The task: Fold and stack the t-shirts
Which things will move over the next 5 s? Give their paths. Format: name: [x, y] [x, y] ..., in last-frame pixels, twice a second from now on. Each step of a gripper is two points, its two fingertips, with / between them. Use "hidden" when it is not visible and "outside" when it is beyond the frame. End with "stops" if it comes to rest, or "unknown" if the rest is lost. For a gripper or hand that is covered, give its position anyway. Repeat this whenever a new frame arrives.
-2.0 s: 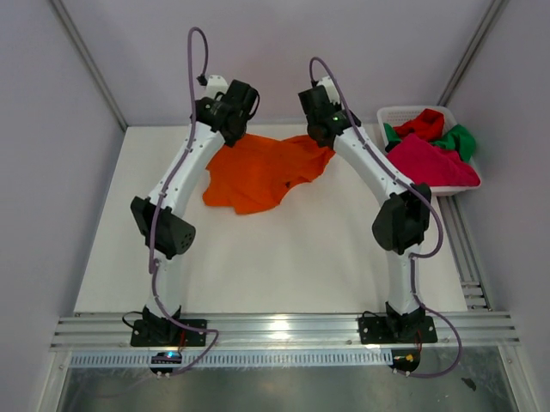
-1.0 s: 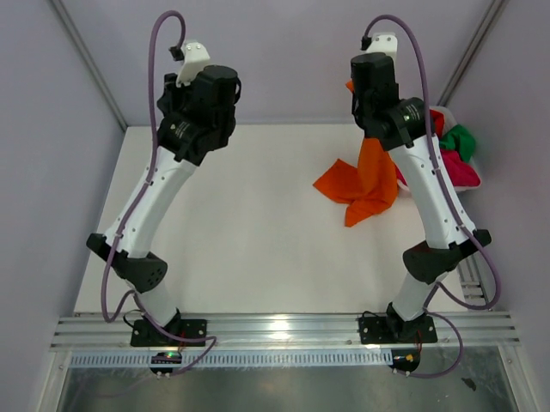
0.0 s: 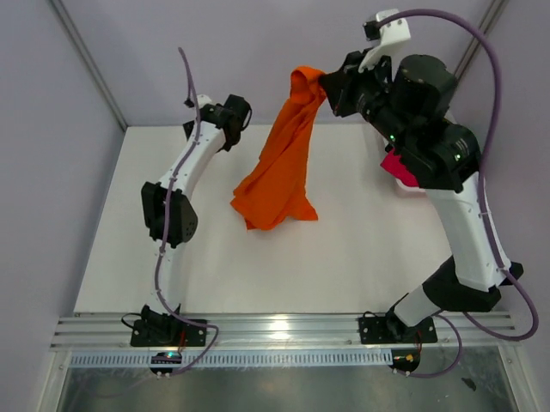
orange t-shirt: [279, 170] [271, 239] [271, 245] [271, 245] [271, 245] [271, 245] [271, 245] [271, 244] [275, 223] [284, 185] [297, 179]
robot's left gripper: [192, 154]/[203, 150] [186, 159]/[197, 154] [188, 163]/[200, 158] [188, 162]/[202, 157] [187, 168]/[202, 163] [187, 170]/[202, 165] [187, 171]/[202, 167] [189, 171]/[201, 168] [190, 172]/[202, 169] [192, 173]/[204, 170] [233, 213]/[248, 210]
robot's right gripper: [319, 77]/[320, 76] [298, 81]/[299, 80] [291, 155]/[304, 152] [285, 227]/[297, 224] [275, 239]/[285, 235] [276, 233]/[286, 228] [275, 227]/[286, 222] [282, 227]/[283, 226] [290, 143]/[290, 143] [322, 77]/[322, 77] [344, 70]/[344, 70]

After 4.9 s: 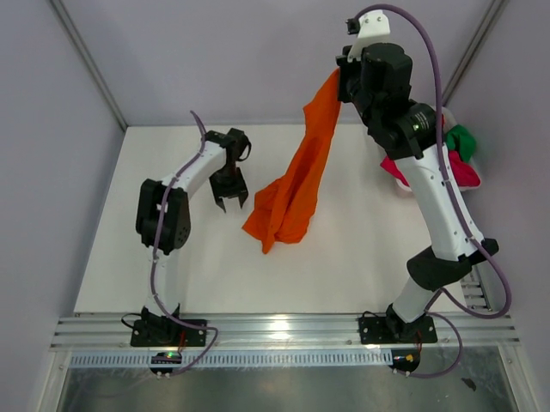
orange t-shirt: [297, 179] [298, 180] [299, 181] [298, 180] [293, 174] [288, 168] [285, 141] [303, 132] [324, 132] [341, 134] [309, 169]
robot's left gripper: [227, 210]/[241, 206] [244, 219]/[258, 216] [252, 219]/[266, 215] [263, 221]/[264, 221] [263, 221]/[263, 221] [244, 177]/[244, 177] [202, 147]/[202, 147] [182, 137]/[183, 136] [188, 130]/[189, 130] [184, 119]/[185, 119] [209, 165]/[209, 165]
robot's right gripper: [342, 70]/[342, 70] [345, 75]/[345, 75] [346, 78]/[346, 78] [347, 81]/[347, 81] [346, 82]/[346, 82] [354, 79]/[354, 79] [373, 69]/[373, 69] [404, 56]/[404, 56] [433, 43]/[433, 43] [473, 36]/[473, 36] [381, 57]/[381, 57]

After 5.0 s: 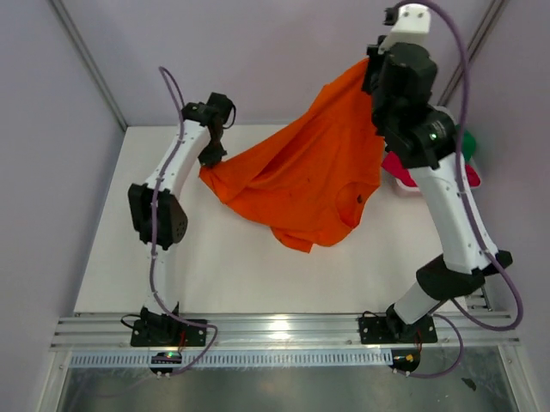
orange t-shirt: [309, 168] [297, 189] [294, 192] [292, 194] [292, 195] [292, 196] [291, 193] [289, 190] [295, 182] [316, 165] [329, 185]
robot's left gripper: [209, 166]/[209, 165] [217, 188]/[217, 188] [217, 182]/[233, 179] [234, 215]/[248, 216] [232, 222]/[245, 221] [231, 216]/[243, 216] [238, 210]/[240, 210] [237, 200]/[237, 200] [215, 140]/[215, 140] [183, 117]/[183, 117] [157, 110]/[157, 110]
robot's right gripper: [381, 57]/[381, 57] [340, 99]/[340, 99] [331, 113]/[331, 113] [330, 120]/[330, 120] [329, 128]/[329, 128] [330, 131]/[330, 131] [330, 132]/[330, 132] [331, 132]/[331, 132] [354, 105]/[354, 105] [437, 85]/[437, 85] [536, 80]/[536, 80]

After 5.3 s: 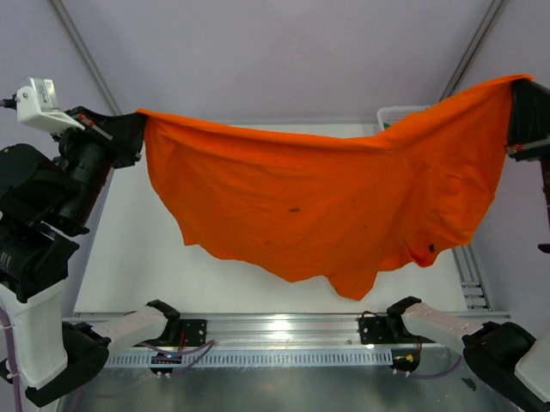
orange t-shirt: [335, 195] [288, 229] [278, 224] [278, 220] [277, 220] [277, 220] [277, 220] [275, 221] [263, 220] stops
robot's left gripper: [148, 107]/[148, 107] [210, 146]/[210, 146] [211, 162]/[228, 162] [202, 162]/[224, 159] [211, 183]/[232, 180] [219, 191]/[239, 189] [221, 192]/[240, 190] [202, 197]/[220, 194] [179, 205]/[197, 202] [185, 198]/[204, 195] [193, 160]/[215, 153]
robot's right gripper: [510, 70]/[510, 70] [342, 101]/[342, 101] [320, 114]/[333, 113] [325, 134]/[339, 132] [326, 170]/[340, 171] [321, 191]/[334, 192] [318, 193]/[332, 194] [318, 195]/[332, 196] [318, 196]/[331, 196] [317, 193]/[330, 193] [303, 142]/[317, 142]

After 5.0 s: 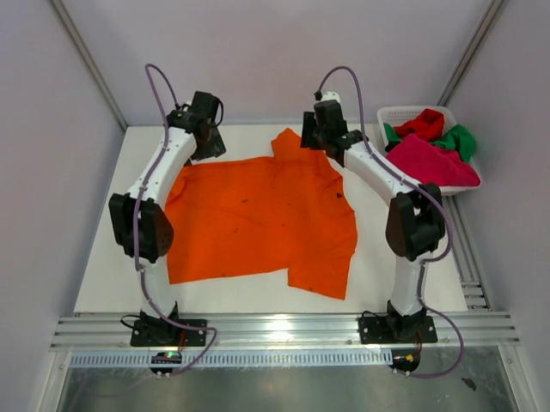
robot's left gripper: [193, 162]/[215, 154] [200, 175]/[222, 167] [208, 175]/[230, 167] [212, 175]/[234, 167] [215, 175]/[236, 166] [214, 177]/[236, 169] [215, 177]/[237, 169] [215, 176]/[237, 168] [214, 173]/[236, 165] stops
robot's right gripper: [303, 138]/[316, 139] [300, 124]/[313, 122] [304, 146]/[316, 144] [304, 156]/[315, 154] [308, 163]/[320, 164] [306, 175]/[318, 177] [286, 203]/[299, 203] [294, 216]/[306, 218] [296, 223]/[309, 225] [299, 230]/[312, 233] [307, 244]/[320, 249]

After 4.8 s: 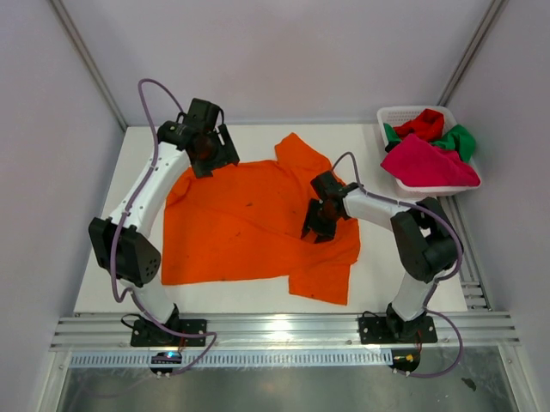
orange t-shirt: [265, 224] [272, 232] stops
robot's left gripper: [214, 172]/[236, 163] [216, 172]/[238, 164] [216, 176]/[238, 168] [216, 184]/[238, 176] [216, 185]/[237, 177] [215, 183]/[236, 174] [214, 185]/[236, 175] [211, 187]/[233, 178] stops
robot's right gripper: [303, 238]/[316, 242] [311, 248]/[324, 253] [304, 194]/[318, 196] [297, 157]/[310, 157] [309, 138]/[322, 139] [317, 151]/[329, 153] [311, 154]/[323, 158] [311, 155]/[323, 159] [318, 161]/[329, 166] [326, 172]/[337, 177] [323, 149]/[335, 153]

